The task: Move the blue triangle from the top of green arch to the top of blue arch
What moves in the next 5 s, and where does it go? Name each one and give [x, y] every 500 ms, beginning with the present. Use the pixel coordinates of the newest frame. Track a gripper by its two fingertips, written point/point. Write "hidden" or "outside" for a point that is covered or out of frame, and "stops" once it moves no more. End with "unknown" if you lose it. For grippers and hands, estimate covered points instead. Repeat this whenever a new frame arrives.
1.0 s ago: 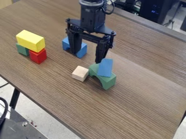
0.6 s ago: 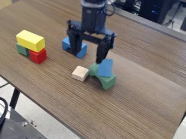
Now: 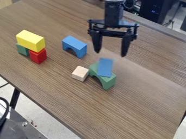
blue triangle block: [105, 68] [105, 68] [102, 69] [94, 57] [86, 45] [78, 33] [68, 22] [62, 24] [69, 29] [72, 34] [74, 36]
black robot gripper: [97, 53]/[123, 57] [94, 61]/[120, 64] [93, 71]/[110, 74] [85, 60]/[102, 61] [77, 48]/[94, 49] [69, 37]/[86, 36] [60, 26]/[76, 25] [54, 28]/[70, 26] [61, 33]/[77, 32] [64, 37]/[80, 36] [65, 37]/[82, 36]

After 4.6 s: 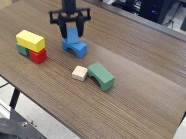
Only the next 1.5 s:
blue triangle block: [73, 35] [74, 36] [75, 37] [76, 38]
black robot gripper: [65, 38]/[80, 37] [64, 37]/[83, 36] [64, 36]/[85, 34] [64, 35]/[87, 33]

